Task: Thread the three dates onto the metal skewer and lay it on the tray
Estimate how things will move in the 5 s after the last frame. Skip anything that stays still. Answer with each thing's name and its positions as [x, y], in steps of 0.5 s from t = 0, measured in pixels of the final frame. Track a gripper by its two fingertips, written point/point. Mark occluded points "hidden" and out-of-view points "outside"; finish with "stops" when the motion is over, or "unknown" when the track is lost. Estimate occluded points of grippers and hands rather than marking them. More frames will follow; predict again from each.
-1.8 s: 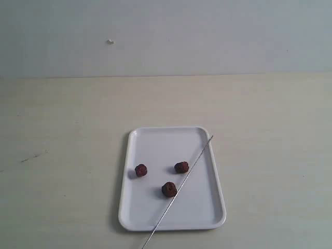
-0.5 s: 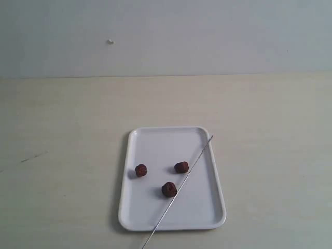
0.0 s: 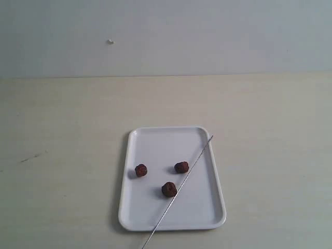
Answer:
thin metal skewer: [177, 192] [177, 192] [177, 192] [177, 192] [177, 192] [177, 192] [177, 192] [174, 189] [178, 186] [172, 145] [135, 163]
robot's left gripper: outside outside outside [141, 166]/[142, 167] [143, 192]/[161, 201] [160, 197]/[178, 210] [158, 206]/[175, 218] [160, 209]/[170, 217] [164, 211]/[165, 212] [157, 164]/[158, 165] [106, 188]/[107, 189]

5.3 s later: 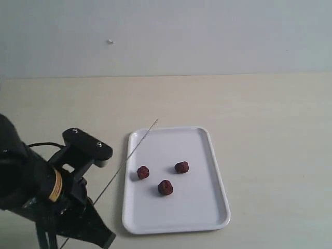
thin metal skewer: [109, 184] [86, 175] [80, 174] [79, 174] [78, 175] [77, 175] stops
dark red date: [182, 167] [182, 167] [182, 167] [182, 167] [182, 167] [182, 167] [182, 167] [183, 167] [188, 166] [193, 165] [192, 165]
robot's left gripper: [88, 222]/[89, 223] [59, 219]/[60, 220] [59, 217]/[60, 218] [55, 219]/[56, 220] [55, 220]/[56, 221] [50, 222]/[52, 223] stops
robot's right gripper: outside outside outside [213, 150]/[213, 150] [168, 151]/[191, 149] [169, 160]/[196, 155] [170, 172]/[196, 166] [174, 171]/[199, 166] [180, 170]/[201, 166] [183, 171]/[201, 167] [185, 170]/[200, 167]

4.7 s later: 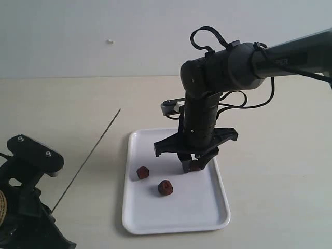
thin metal skewer: [75, 176] [76, 177] [79, 176] [98, 171] [115, 171] [112, 167] [106, 166] [107, 167] [110, 160] [113, 146] [117, 132]
robot's left gripper: [50, 223]/[51, 224] [50, 223]/[51, 224] [51, 225]/[53, 226] [74, 232]/[75, 232] [102, 224]/[104, 225] [115, 209]/[116, 210] [104, 196]/[105, 196] [101, 202]/[102, 203] [103, 199]/[104, 200] [105, 197]/[106, 198] [112, 185]/[114, 186]
robot's right gripper: [184, 170]/[201, 167] [186, 170]/[199, 167] [181, 166]/[193, 164] [180, 104]/[190, 104] [148, 77]/[158, 82] [139, 67]/[149, 73] [135, 67]/[144, 74] [133, 69]/[142, 74] [130, 72]/[140, 77] [121, 78]/[131, 82] [119, 74]/[129, 78]

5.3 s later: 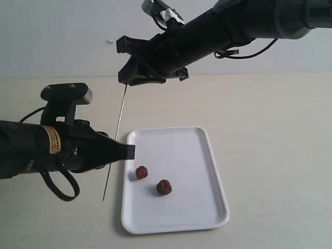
thin metal skewer: [119, 123] [115, 124] [111, 124] [120, 104] [114, 102] [92, 124] [71, 145] [68, 148] stops
dark red date: hidden hidden [117, 105] [127, 86] [121, 87] [100, 107] [80, 128] [76, 131] stops
robot's left gripper: [118, 152]/[119, 152] [117, 136]/[118, 136] [112, 143]/[113, 143] [118, 137]/[119, 137] [116, 137]/[118, 137] [74, 174]/[76, 174] [60, 173]/[61, 173] [61, 171]/[63, 171] stops
robot's right gripper: [118, 79]/[127, 82] [115, 84]/[125, 87] [108, 84]/[138, 92] [165, 76]/[194, 71] [177, 87]/[206, 80] [160, 138]/[181, 121] [157, 178]/[179, 159] [149, 197]/[177, 178] [143, 191]/[172, 173] [149, 197]/[175, 180] [152, 201]/[174, 187]

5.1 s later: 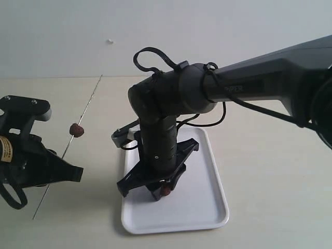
thin metal skewer: [68, 147] [68, 147] [68, 147] [82, 149] [107, 147] [119, 131] [114, 118] [120, 122] stops
dark red date: [77, 130] [77, 130] [77, 131] [94, 135] [119, 138] [128, 127] [122, 113] [129, 117] stops
dark red date: [164, 189] [168, 193] [182, 175] hidden hidden hidden hidden hidden hidden hidden hidden
robot's left gripper: [62, 170]/[63, 170] [62, 170]/[63, 170] [62, 170]/[63, 170] [62, 170]/[63, 170] [86, 166]/[87, 167] [91, 149]/[92, 150] [91, 139]/[91, 140] [100, 140]/[101, 141] stops
robot's right gripper: [156, 199]/[171, 189] [160, 202]/[173, 193] [171, 195]/[182, 184] [181, 138]/[191, 136] [195, 90]/[202, 93] [189, 78]/[196, 83] [188, 65]/[196, 72] [189, 67]/[197, 73] [190, 67]/[197, 74] [188, 64]/[196, 71] [186, 64]/[193, 71]

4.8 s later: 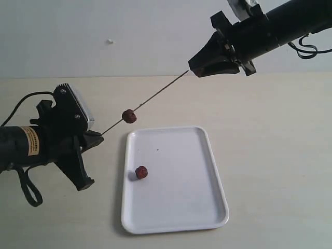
thin metal skewer: [120, 121] [119, 122] [119, 121] [121, 118] [125, 112] [126, 106] [124, 102] [119, 87] [109, 67] [80, 65] [39, 69]
dark red date: [129, 116] [128, 117] [128, 117] [130, 114] [133, 108] [134, 102] [131, 98] [125, 82] [114, 60] [84, 58] [43, 62]
dark red date: hidden hidden hidden hidden hidden hidden [168, 62] [153, 35] [139, 6] hidden [51, 1]
robot's left gripper: [100, 139]/[100, 140] [100, 139]/[100, 140] [98, 140]/[99, 141] [99, 137]/[100, 139] [104, 130]/[105, 131] [105, 124]/[106, 125] [104, 124]/[105, 125] [105, 118]/[106, 119] [111, 94]/[112, 95] [68, 96]/[70, 97] [41, 94]/[42, 94]
robot's right gripper: [188, 67]/[195, 74] [185, 62]/[192, 70] [179, 68]/[186, 75] [176, 73]/[184, 79] [165, 78]/[173, 84] [154, 77]/[178, 93] [174, 51]/[202, 55] [177, 26]/[206, 28] outside [176, 63]/[202, 58] [156, 182]/[144, 150]

